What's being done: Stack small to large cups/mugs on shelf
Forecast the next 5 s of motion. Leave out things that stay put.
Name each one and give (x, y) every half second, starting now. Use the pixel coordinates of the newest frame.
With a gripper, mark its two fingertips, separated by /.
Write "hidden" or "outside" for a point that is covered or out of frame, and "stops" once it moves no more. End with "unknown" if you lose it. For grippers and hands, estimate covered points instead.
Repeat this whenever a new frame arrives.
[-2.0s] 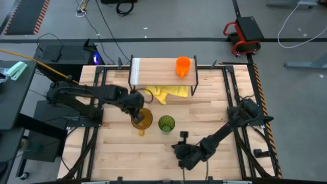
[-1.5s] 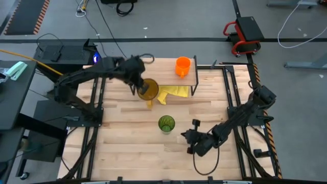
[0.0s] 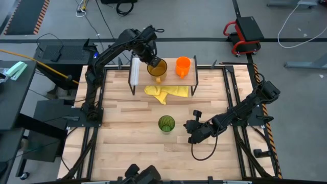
robot's left gripper: (152, 64)/(152, 64) (155, 62)/(155, 62) (155, 61)/(156, 62) (156, 61)/(157, 61) (155, 60)/(158, 61) (151, 54)/(154, 56) (139, 62)/(143, 65) (133, 67)/(135, 69) (140, 67)/(141, 68) (149, 68)/(149, 68) (151, 68)/(152, 68)
robot's right gripper: (184, 125)/(184, 125) (184, 125)/(184, 125) (184, 125)/(184, 125) (184, 125)/(184, 125) (184, 125)/(184, 125) (184, 125)/(184, 125) (186, 126)/(186, 126) (188, 132)/(188, 132) (189, 129)/(189, 129) stops

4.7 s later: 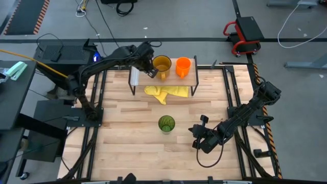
robot's left gripper: (150, 68)/(151, 68) (152, 67)/(153, 67) (153, 66)/(153, 67) (150, 68)/(150, 69) (137, 87)/(138, 87) (139, 109)/(139, 110) (138, 106)/(138, 107) (150, 106)/(151, 107) (156, 112)/(157, 115) stops
robot's right gripper: (189, 129)/(189, 129) (189, 129)/(189, 129) (189, 129)/(189, 129) (189, 129)/(189, 129) (189, 129)/(189, 129) (189, 130)/(189, 130) (190, 133)/(191, 133) (190, 133)/(191, 133) (186, 128)/(186, 128) (176, 125)/(176, 125) (172, 126)/(173, 126)

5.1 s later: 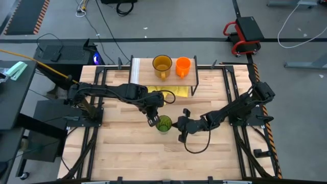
green translucent tumbler: (163, 125) (161, 125) (160, 125) (160, 125) (159, 125) (154, 123) (148, 123) stops
robot's left gripper: (155, 112)/(156, 115) (154, 112)/(155, 115) (152, 113)/(153, 116) (152, 114)/(153, 116) (151, 112)/(152, 115) (151, 113)/(152, 115) (150, 112)/(151, 115) (142, 109)/(143, 111) (142, 111)/(143, 112) (139, 113)/(140, 116) (141, 116)/(142, 119)
robot's right gripper: (172, 125)/(172, 125) (168, 124)/(168, 124) (179, 131)/(179, 131) (171, 131)/(172, 129) (165, 130)/(168, 124) (161, 129)/(162, 123) (154, 131)/(155, 125) (158, 131)/(159, 126) (164, 138)/(165, 133) stops

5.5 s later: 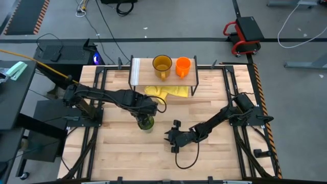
green translucent tumbler: (146, 123) (146, 123) (146, 123) (146, 123) (147, 123) (147, 119) (147, 105) (147, 90) (145, 82) (143, 75) (141, 67)
robot's left gripper: (142, 112)/(144, 116) (141, 114)/(143, 117) (144, 113)/(145, 116) (144, 115)/(145, 115) (145, 116)/(145, 116) (145, 111)/(145, 111) (144, 98)/(144, 98) (142, 85)/(142, 86) (138, 63)/(138, 63) (133, 61)/(133, 61) (132, 60)/(133, 60)
robot's right gripper: (164, 139)/(165, 134) (164, 138)/(165, 134) (164, 138)/(165, 134) (164, 138)/(165, 134) (164, 138)/(165, 134) (165, 139)/(166, 136) (174, 137)/(174, 136) (195, 126)/(195, 126) (195, 122)/(195, 122) stops

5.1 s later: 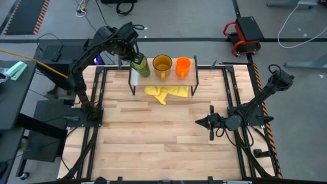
robot's left gripper: (133, 60)/(133, 60) (133, 60)/(133, 60) (132, 60)/(133, 60) (132, 60)/(134, 60) (131, 58)/(134, 59) (126, 50)/(129, 51) (118, 46)/(120, 48) (119, 48)/(122, 50) (127, 71)/(129, 74) (135, 86)/(135, 89) (121, 87)/(121, 90)
robot's right gripper: (195, 122)/(195, 121) (195, 122)/(195, 121) (195, 122)/(195, 121) (195, 122)/(195, 121) (195, 122)/(195, 121) (195, 122)/(195, 121) (195, 122)/(195, 121) (195, 123)/(195, 122) (195, 125)/(195, 125) (206, 124)/(206, 123) (219, 115)/(218, 114)

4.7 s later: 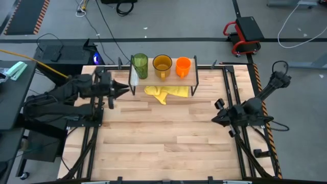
robot's left gripper: (130, 86)/(130, 89) (119, 89)/(119, 92) (113, 90)/(113, 93) (113, 92)/(113, 95) (120, 96)/(119, 99) (126, 100)/(126, 102) stops
robot's right gripper: (211, 121)/(211, 120) (221, 112)/(221, 112) (226, 108)/(225, 107) (220, 114)/(220, 113) (218, 117)/(218, 116) (218, 116)/(218, 116) (214, 120)/(214, 119) (208, 126)/(208, 125) (204, 113)/(204, 112) (201, 105)/(201, 104) (201, 105)/(201, 105)

